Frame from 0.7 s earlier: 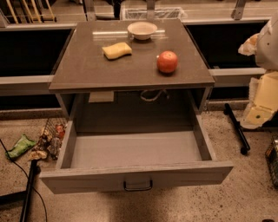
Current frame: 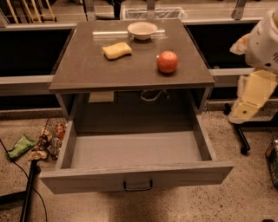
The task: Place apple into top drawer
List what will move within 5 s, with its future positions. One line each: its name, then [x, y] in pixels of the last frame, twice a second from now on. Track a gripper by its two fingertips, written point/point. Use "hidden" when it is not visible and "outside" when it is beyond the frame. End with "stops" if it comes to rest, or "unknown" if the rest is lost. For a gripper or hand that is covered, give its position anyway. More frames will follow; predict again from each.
red apple: [167, 62] [167, 62] [167, 62] [167, 62] [167, 62] [167, 62] [167, 62] [167, 62] [166, 62] [164, 60] [162, 54]
robot gripper: [234, 120]/[231, 50] [220, 110]/[223, 47] [207, 101]/[216, 44] [194, 88]/[207, 39] [182, 76]/[199, 35] [173, 70]/[192, 37] [166, 70]/[186, 43] [160, 70]/[177, 49] [158, 67]/[166, 53] [157, 65]/[162, 51] [156, 62]/[160, 44]

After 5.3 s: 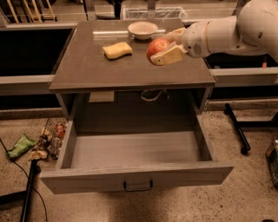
red apple: [159, 52] [151, 68] [139, 90] [129, 109] [126, 118] [119, 121] [109, 124] [103, 127] [100, 129] stops
robot gripper: [153, 60]/[158, 41] [145, 77]/[148, 58] [133, 99]/[137, 80] [124, 118]/[128, 97] [119, 126]/[124, 106] [112, 128]/[117, 111] [102, 131]/[108, 115] [96, 133]/[103, 118] [93, 134]/[100, 119] stops

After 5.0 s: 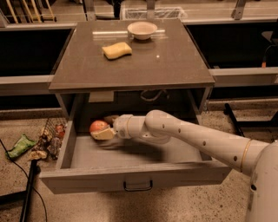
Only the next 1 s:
robot gripper: [92, 134]/[100, 120] [98, 137]/[113, 115] [104, 139]/[126, 111]

